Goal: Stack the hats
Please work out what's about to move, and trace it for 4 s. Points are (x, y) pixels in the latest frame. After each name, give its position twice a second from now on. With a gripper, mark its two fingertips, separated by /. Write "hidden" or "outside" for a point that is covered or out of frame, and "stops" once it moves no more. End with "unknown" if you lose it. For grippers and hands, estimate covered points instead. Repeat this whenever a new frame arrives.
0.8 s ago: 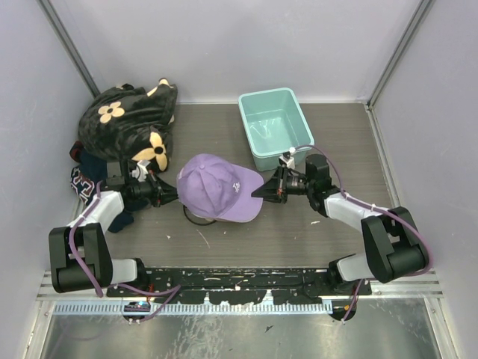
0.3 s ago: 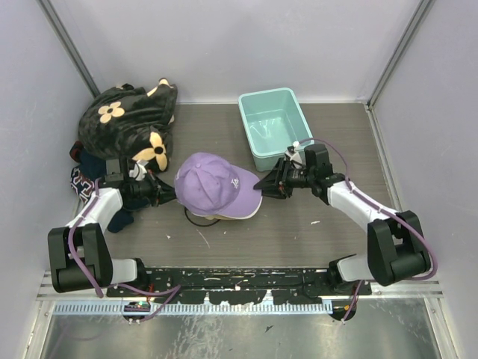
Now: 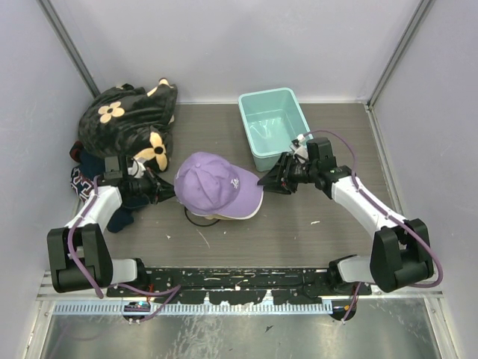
robot's left gripper: (181, 191)/(181, 191) (178, 183)/(179, 176) (160, 178)/(164, 169) (141, 164)/(151, 147) (128, 157)/(143, 142) (133, 187)/(153, 180) (144, 180)/(164, 179) (145, 170)/(166, 170) (145, 171)/(166, 171)
robot's right gripper: (259, 183)/(264, 188) (261, 178)/(269, 183) (262, 171)/(270, 177) (280, 152)/(304, 158) (302, 147)/(330, 152) (295, 154)/(321, 158) (308, 169)/(335, 173) (314, 185)/(339, 187) (316, 176)/(340, 179)

